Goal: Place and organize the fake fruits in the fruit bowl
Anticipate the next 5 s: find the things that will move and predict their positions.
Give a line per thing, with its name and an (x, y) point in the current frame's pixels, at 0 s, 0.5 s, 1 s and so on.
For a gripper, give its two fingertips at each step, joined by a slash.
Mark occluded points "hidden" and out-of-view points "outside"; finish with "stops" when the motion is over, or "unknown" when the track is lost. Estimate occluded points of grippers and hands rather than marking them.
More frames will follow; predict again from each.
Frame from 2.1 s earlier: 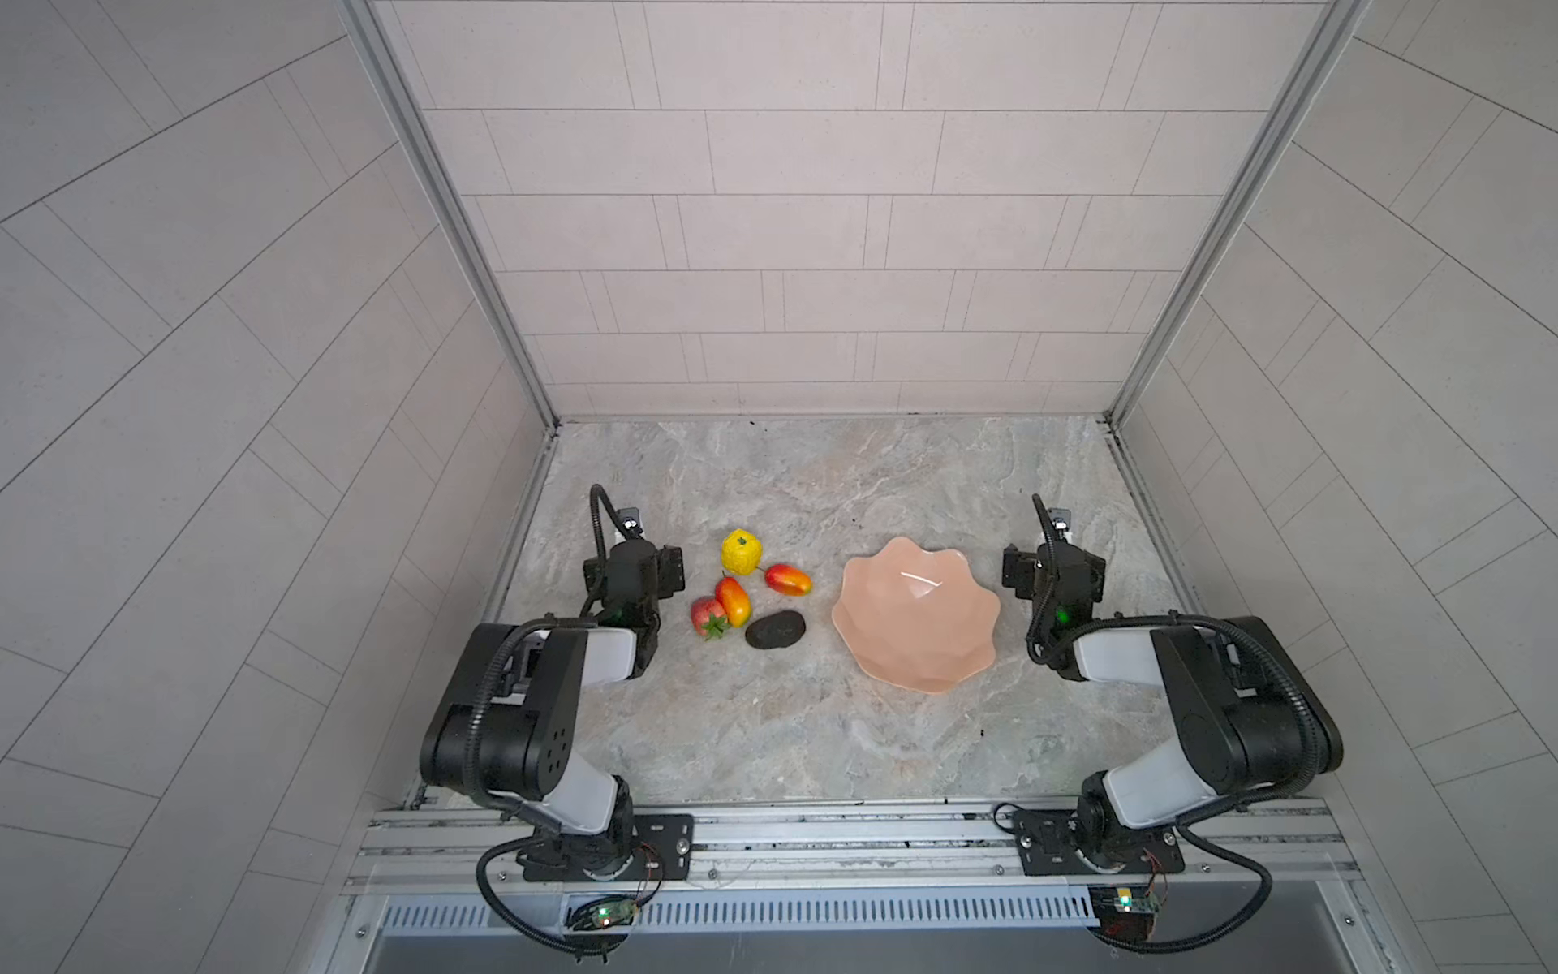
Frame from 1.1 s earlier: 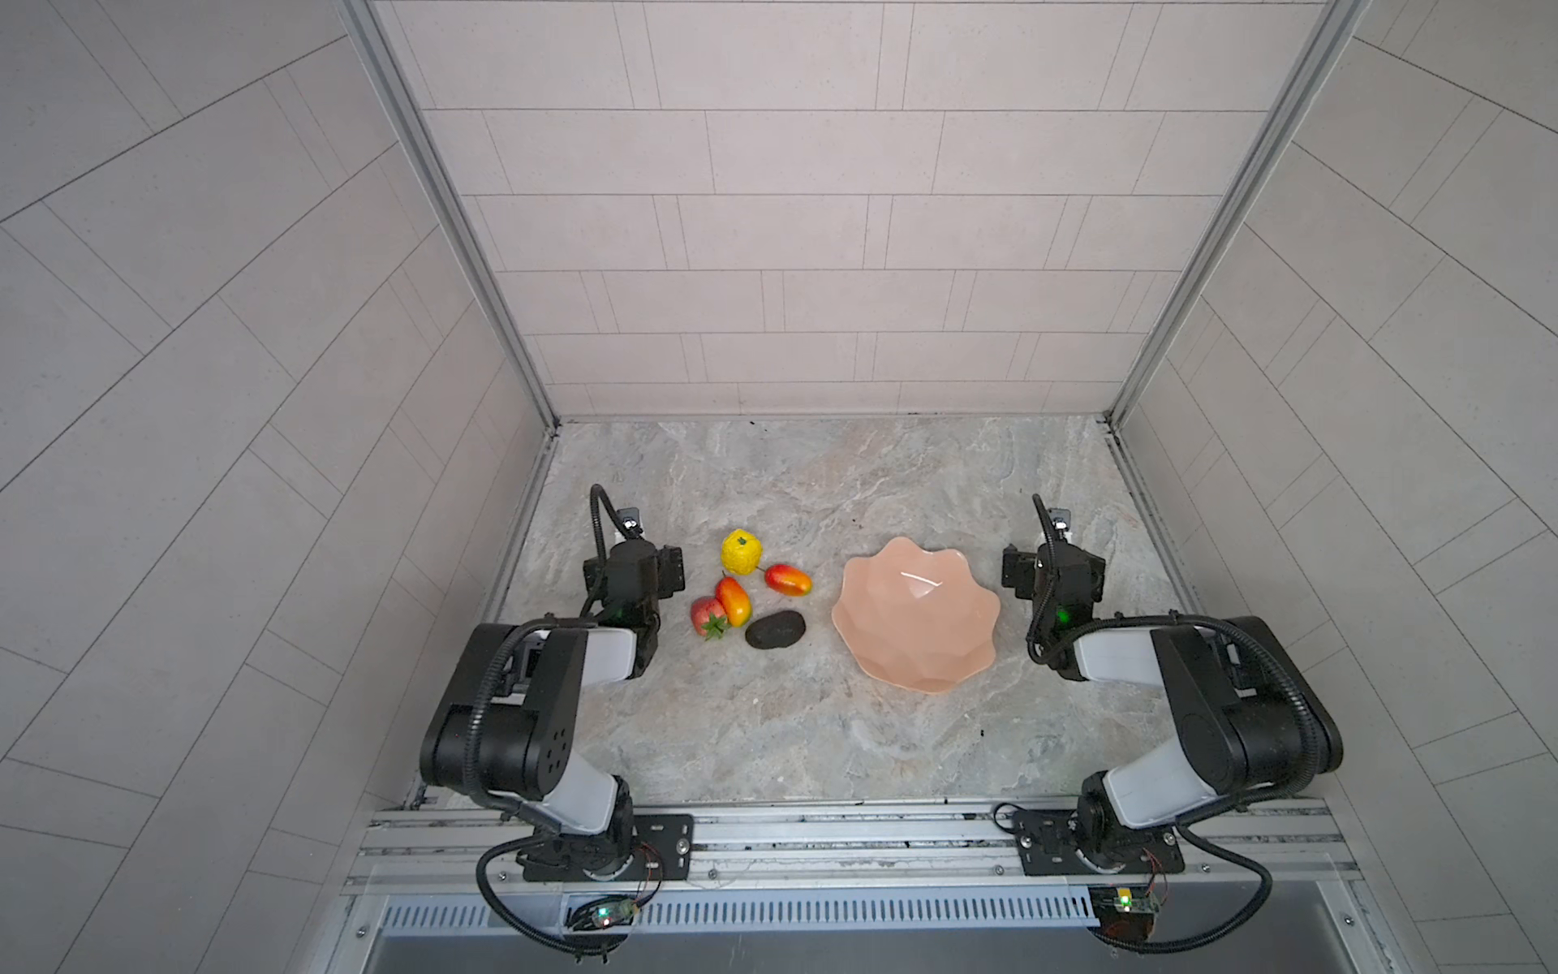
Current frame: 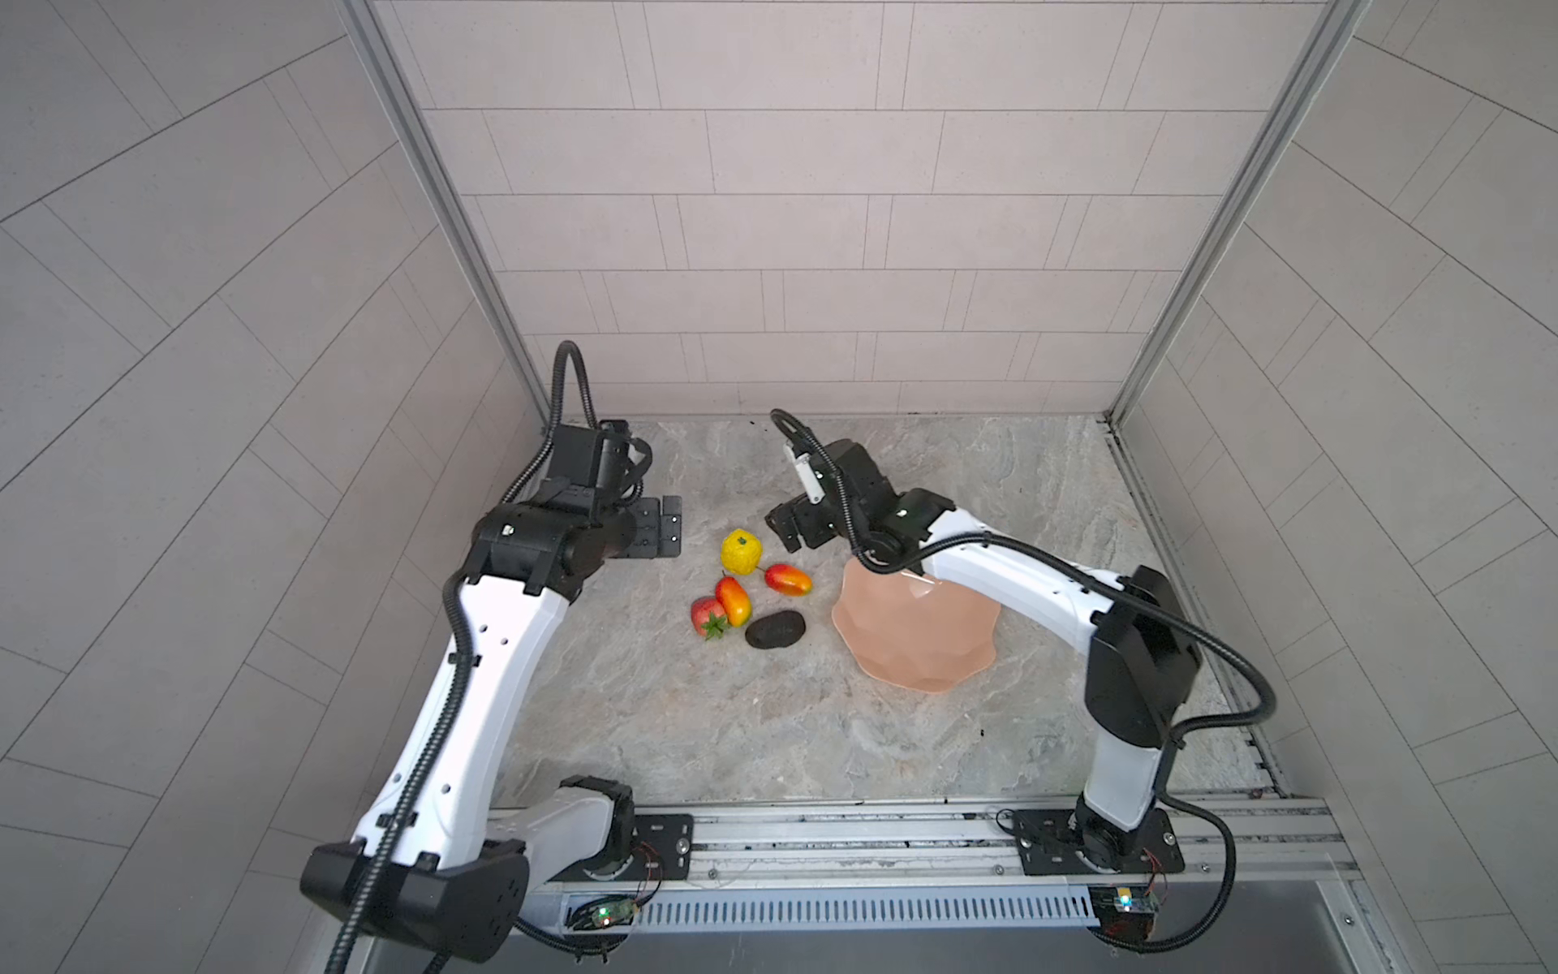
yellow apple: (740, 550) (740, 550) (740, 550) (740, 554) (736, 514) (848, 547) (906, 595) (911, 616) stops
left gripper: (596, 531)/(674, 531) (592, 567)/(669, 570) stops
right gripper: (779, 538)/(830, 504) (713, 548)/(764, 519) (723, 560)/(769, 538) (727, 564)/(763, 542) (726, 526)/(758, 502) (839, 559)/(870, 535) (896, 605)/(928, 583) (899, 623)/(933, 601) (894, 628)/(938, 602) (849, 610)/(894, 579) (794, 587)/(837, 550)

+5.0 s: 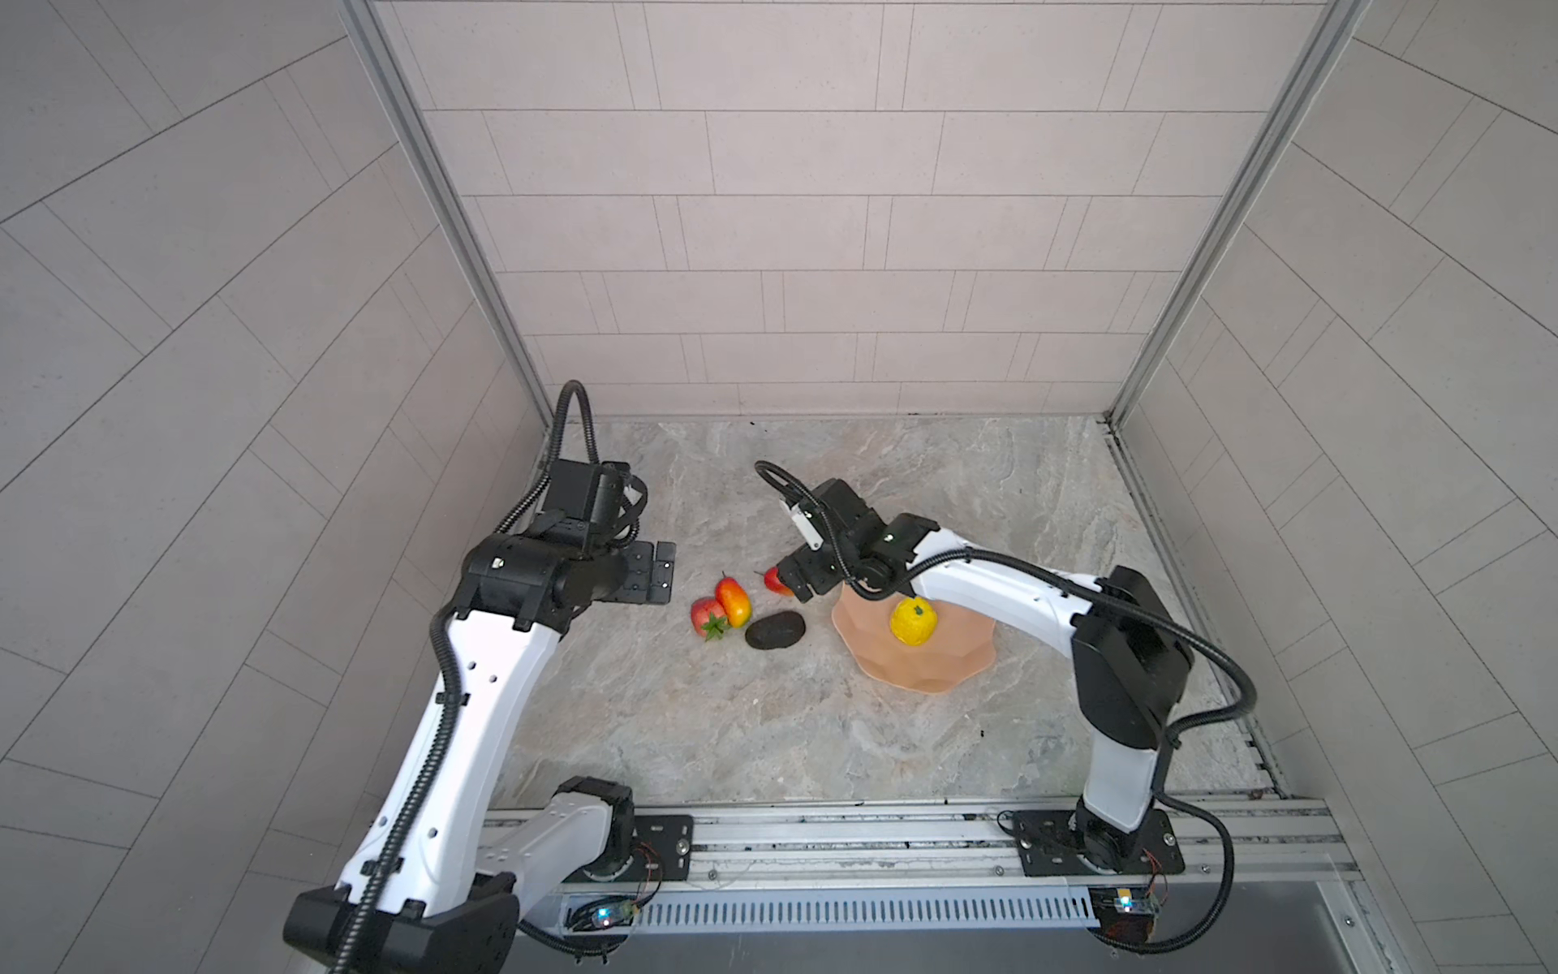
red-orange mango: (786, 580) hidden hidden (821, 555) (936, 573) (960, 588) (956, 601) (953, 609) (951, 610) hidden hidden
right gripper: (794, 587)/(837, 550) (777, 594)/(812, 561) (784, 589)/(806, 564) (819, 576)/(841, 549) (931, 597)/(957, 571) (953, 606)/(979, 587) (949, 614)/(975, 595) (949, 623)/(976, 601) (953, 613)/(992, 587) (875, 622)/(914, 587) (783, 649)/(808, 606)

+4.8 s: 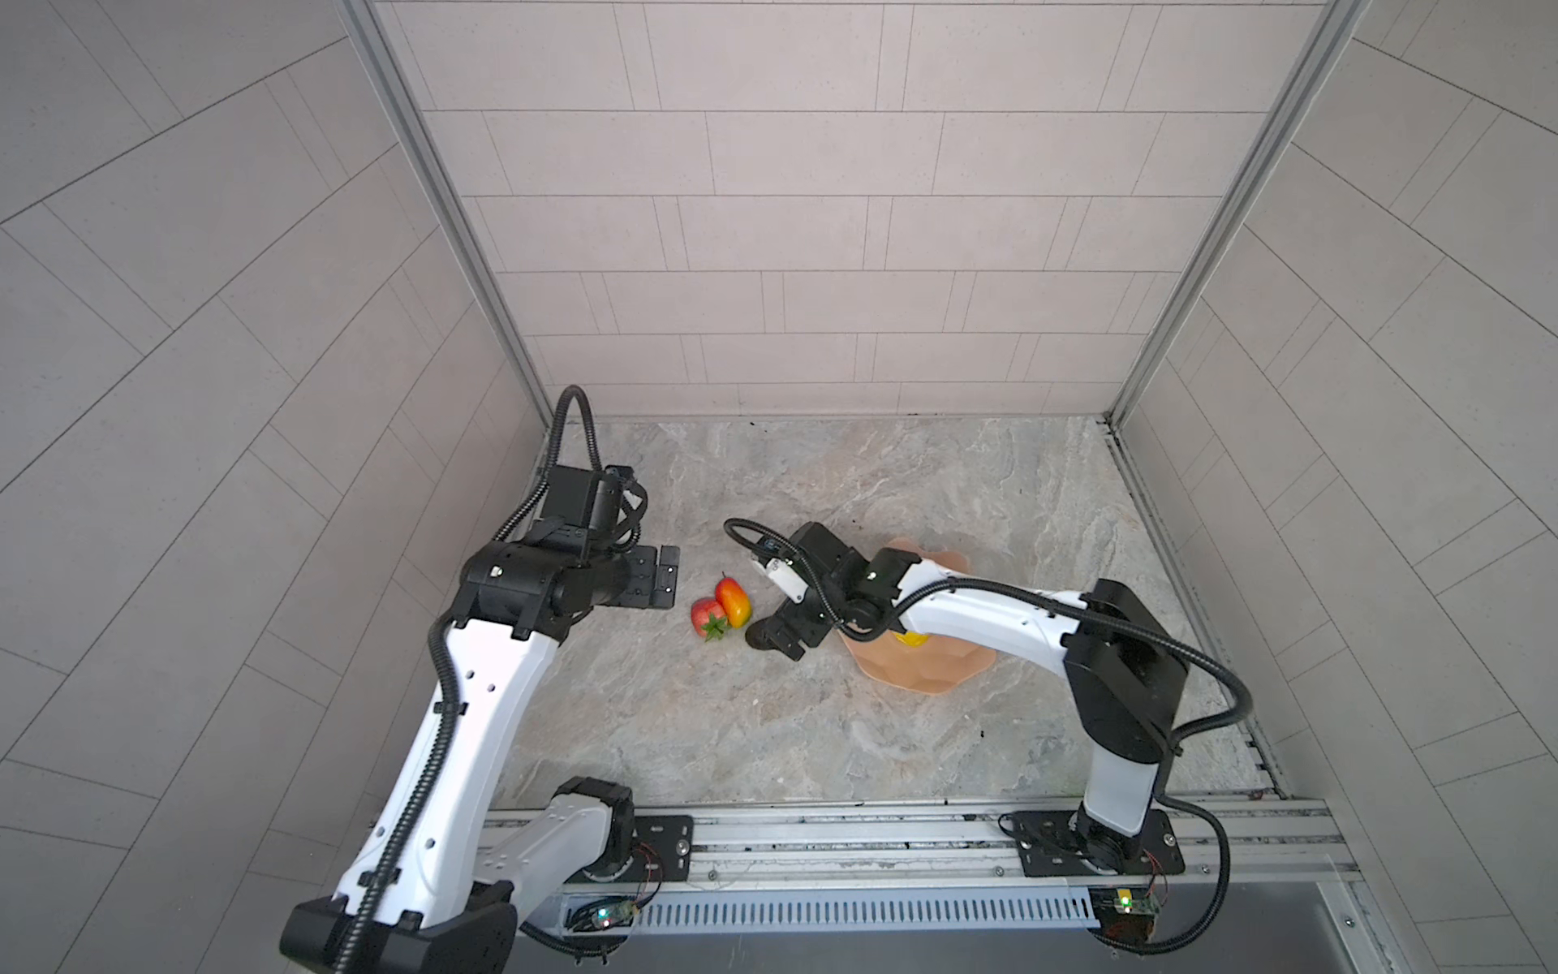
dark avocado: (774, 631) (777, 629) (799, 613) (850, 610) (879, 628) hidden (903, 628) stops
red-orange mango: (733, 601) (733, 601) (733, 601) (733, 601) (733, 601) (733, 601) (733, 601) (733, 601) (735, 599) (738, 594) (802, 575)
right gripper: (784, 650)/(813, 604) (781, 647)/(799, 610) (802, 633)/(815, 601) (850, 631)/(866, 599) (872, 648)/(891, 614) (864, 643)/(891, 601) (740, 633)/(772, 592) (728, 610)/(763, 581) (727, 604)/(757, 582) (731, 606)/(755, 587) (801, 593)/(826, 572)

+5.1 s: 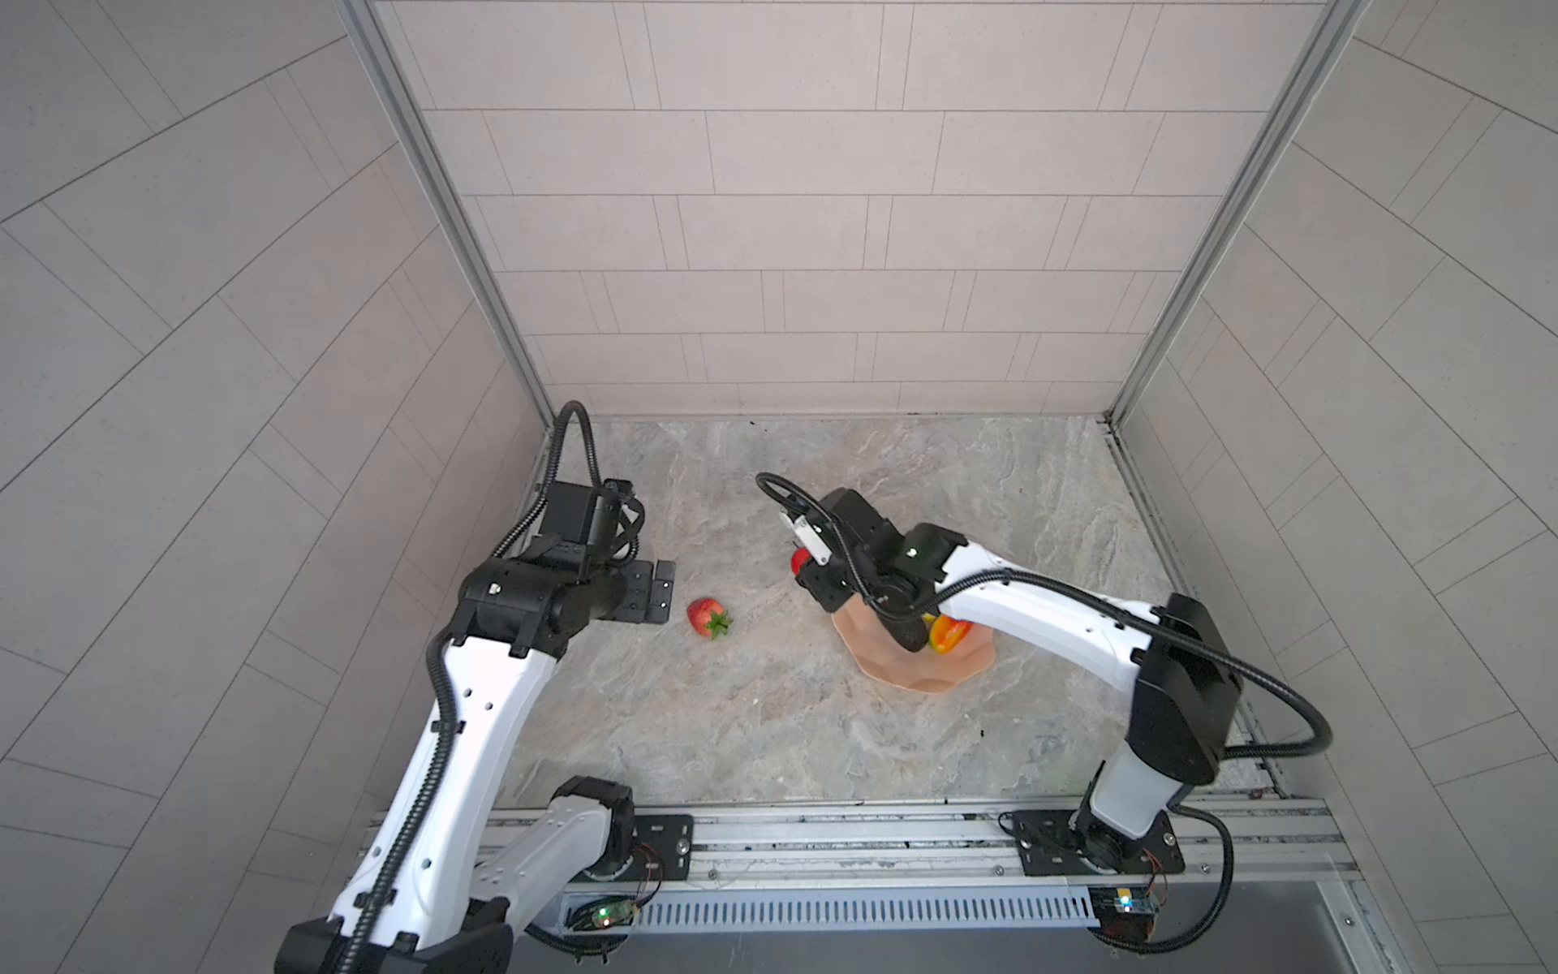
red-orange mango: (811, 572) (863, 615) (876, 630) stops
red strawberry: (708, 618) (708, 618) (708, 618) (708, 618) (708, 618) hidden hidden (743, 599) (861, 588) hidden hidden
right gripper: (811, 592)/(835, 570) (861, 632)/(885, 610) (874, 647)/(898, 625) (872, 648)/(903, 619) (801, 632)/(835, 596) (701, 631)/(736, 595) (708, 629)/(732, 600) (738, 617)/(762, 588) (856, 607)/(880, 578) (878, 602)/(902, 573) (879, 599)/(909, 567)

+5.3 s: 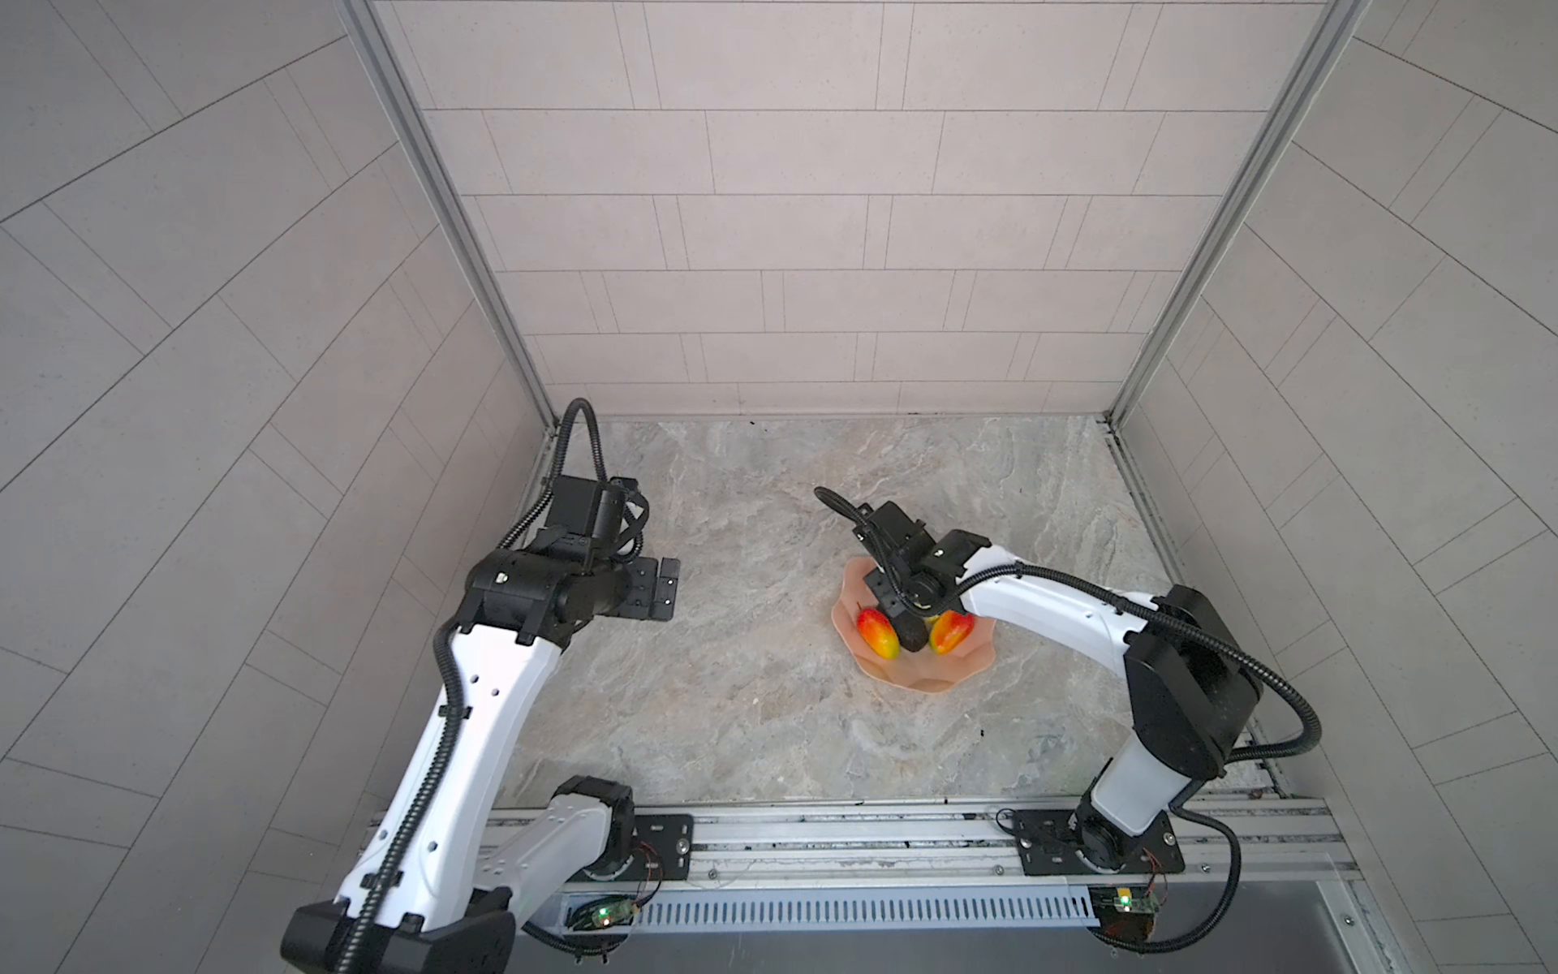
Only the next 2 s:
right gripper: (879, 597)/(913, 562) (962, 593)/(1030, 586) (1004, 587)/(1081, 594) (1005, 581)/(1077, 587) (1008, 575)/(1078, 584)

